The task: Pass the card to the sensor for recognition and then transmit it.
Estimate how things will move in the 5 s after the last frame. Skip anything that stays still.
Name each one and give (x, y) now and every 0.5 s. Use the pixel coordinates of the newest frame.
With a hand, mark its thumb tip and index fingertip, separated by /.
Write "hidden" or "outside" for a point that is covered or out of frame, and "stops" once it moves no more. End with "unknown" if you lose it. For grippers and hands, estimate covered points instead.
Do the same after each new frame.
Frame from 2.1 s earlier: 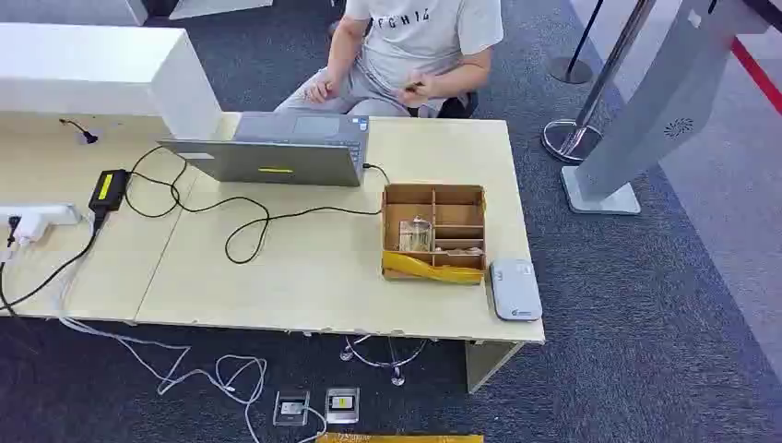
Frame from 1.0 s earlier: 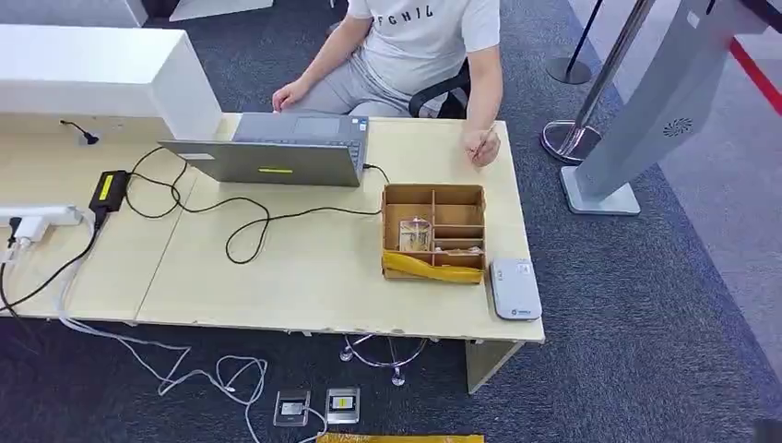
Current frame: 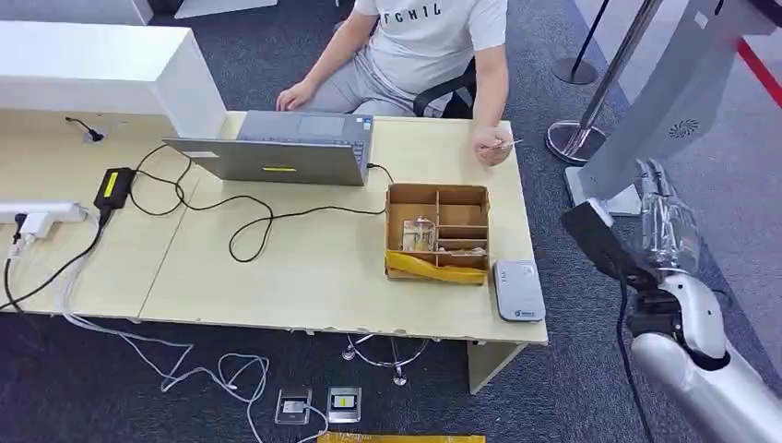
yellow printed card: (505, 144) (533, 182) (524, 211) (532, 223) (538, 240) (539, 262) (526, 276) (516, 280) (529, 267) (551, 221) (543, 180)
robot hand: (607, 226)/(639, 160) (541, 238)/(575, 167) (520, 238)/(546, 175) (530, 233)/(535, 209) (539, 242)/(546, 218) (540, 263)/(547, 241) (528, 278)/(523, 268) (520, 282)/(512, 274) (531, 269)/(527, 258) (551, 226)/(550, 210) (546, 190)/(543, 173)
human hand on the right: (499, 142)/(505, 147) (532, 173)/(543, 172) (527, 196)/(539, 197) (518, 194)/(529, 194) (465, 149)/(460, 155) (449, 150)/(443, 158) (448, 154)/(442, 162) (448, 154)/(442, 163) (447, 154)/(441, 163) (446, 152)/(440, 160) (453, 149)/(446, 158)

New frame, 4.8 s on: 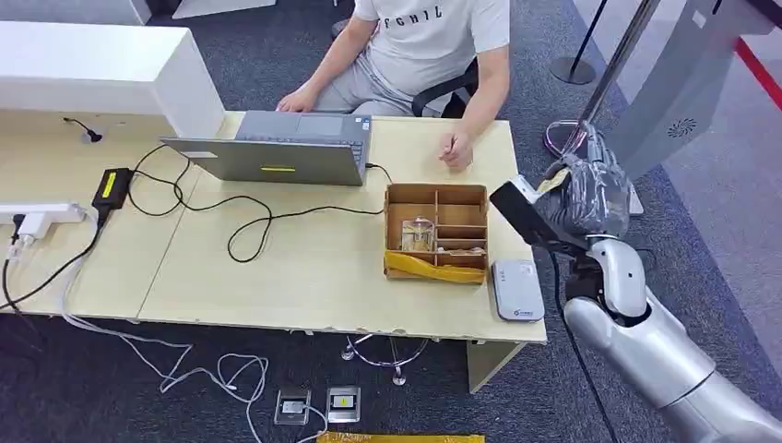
yellow printed card: (552, 182) (530, 177) (508, 172) (472, 147) (435, 128) (431, 147) stops
robot hand: (552, 190)/(547, 174) (537, 191)/(536, 172) (521, 193)/(525, 170) (514, 207)/(524, 169) (526, 239)/(540, 182) (521, 261)/(533, 206) (488, 267)/(503, 211) (477, 269)/(491, 209) (468, 269)/(487, 213) (456, 268)/(473, 214) (458, 262)/(469, 222)
human hand on the right: (446, 148)/(440, 157) (463, 150)/(454, 159) (480, 153)/(469, 162) (470, 137)/(463, 146) (439, 125)/(437, 134) (430, 143)/(429, 153) (422, 140)/(424, 151) stops

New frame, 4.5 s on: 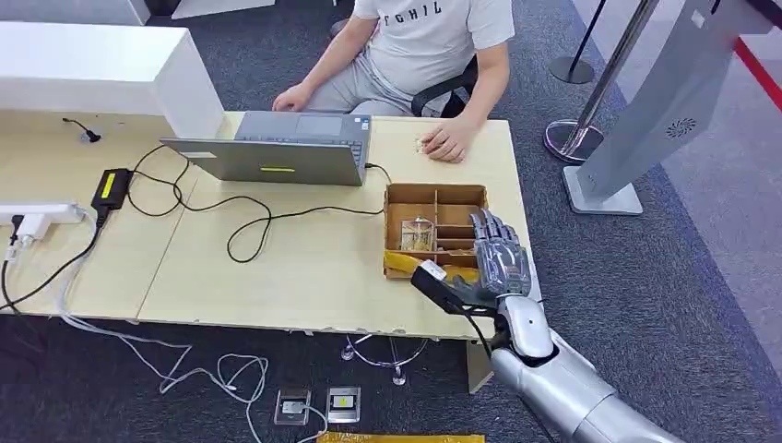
brownish printed card: (456, 251) (455, 249) (455, 248) (454, 247) (454, 221) (454, 180) (453, 167) (451, 172) (447, 168) (442, 155) (433, 147)
robot hand: (456, 268)/(473, 214) (458, 262)/(469, 222) (460, 257)/(466, 230) (460, 254)/(463, 234) (459, 227)/(462, 208) (459, 186)/(461, 165) (459, 171)/(458, 151) (456, 176)/(454, 157) (468, 183)/(473, 156) (490, 191)/(509, 149) (532, 225)/(583, 187)
human hand on the right: (423, 140)/(425, 152) (422, 138)/(425, 152) (421, 137)/(424, 152) (421, 137)/(424, 152) (421, 138)/(423, 152) (423, 135)/(424, 150) (433, 128)/(439, 149) (444, 137)/(441, 159) (446, 145)/(437, 161) (444, 144)/(439, 154) (434, 140)/(433, 151)

